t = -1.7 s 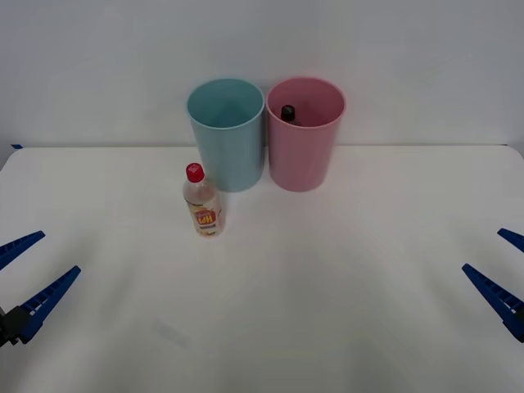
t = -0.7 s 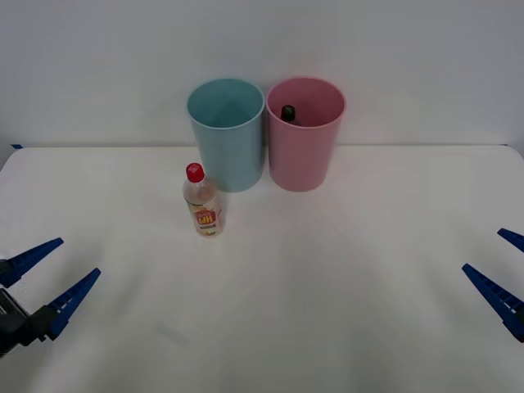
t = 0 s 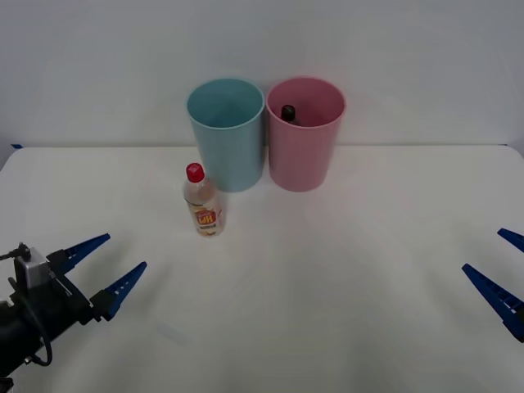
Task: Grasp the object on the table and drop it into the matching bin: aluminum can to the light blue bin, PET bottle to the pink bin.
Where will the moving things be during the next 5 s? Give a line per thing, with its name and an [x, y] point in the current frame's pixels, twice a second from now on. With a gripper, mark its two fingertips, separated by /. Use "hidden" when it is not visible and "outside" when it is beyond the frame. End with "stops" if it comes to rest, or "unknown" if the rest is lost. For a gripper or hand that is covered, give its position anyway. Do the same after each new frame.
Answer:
red-capped PET bottle: [203, 204] [203, 204] [203, 204] [203, 204] [203, 204] [204, 203] [192, 198] [172, 191] [134, 167] [112, 117] [104, 72]
robot's left gripper: [144, 262]/[110, 237] [169, 242]/[138, 219] [191, 228]/[160, 204] [209, 217]/[177, 193] [225, 209]/[194, 185] [224, 206]/[202, 190] [218, 197]/[212, 193] [186, 190]/[180, 186] [148, 166]/[142, 162] [130, 116]/[125, 113] [122, 66]/[117, 64]

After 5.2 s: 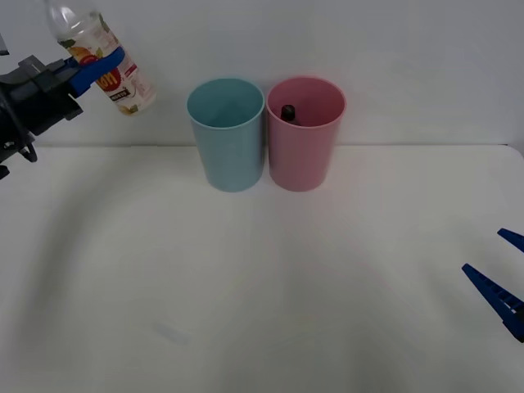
red-capped PET bottle: [101, 54] [123, 37] [192, 32] [259, 28] [312, 24] [330, 24] [317, 117] [311, 142] [314, 145] stops
robot's left gripper: [117, 47]/[112, 45] [137, 29]/[132, 26] [207, 24]/[201, 20] [276, 21]/[269, 17] [327, 20]/[320, 15] [346, 18]/[338, 13] [361, 26]/[324, 4] [355, 25]/[313, 2] [318, 33]/[281, 12] [261, 52]/[228, 29] [191, 75]/[159, 50]

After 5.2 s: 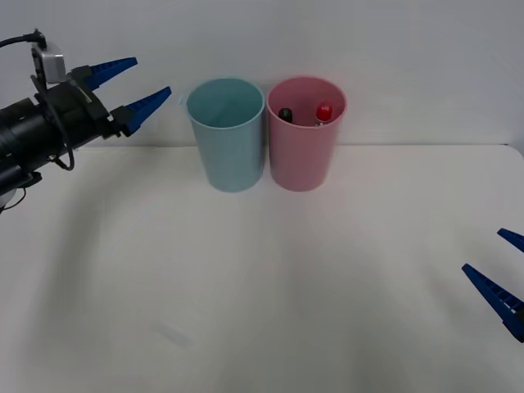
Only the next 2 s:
robot's left gripper: [165, 89]/[134, 61] [109, 137]/[76, 103] [69, 185]/[34, 150] [38, 228]/[1, 193] [31, 254]/outside

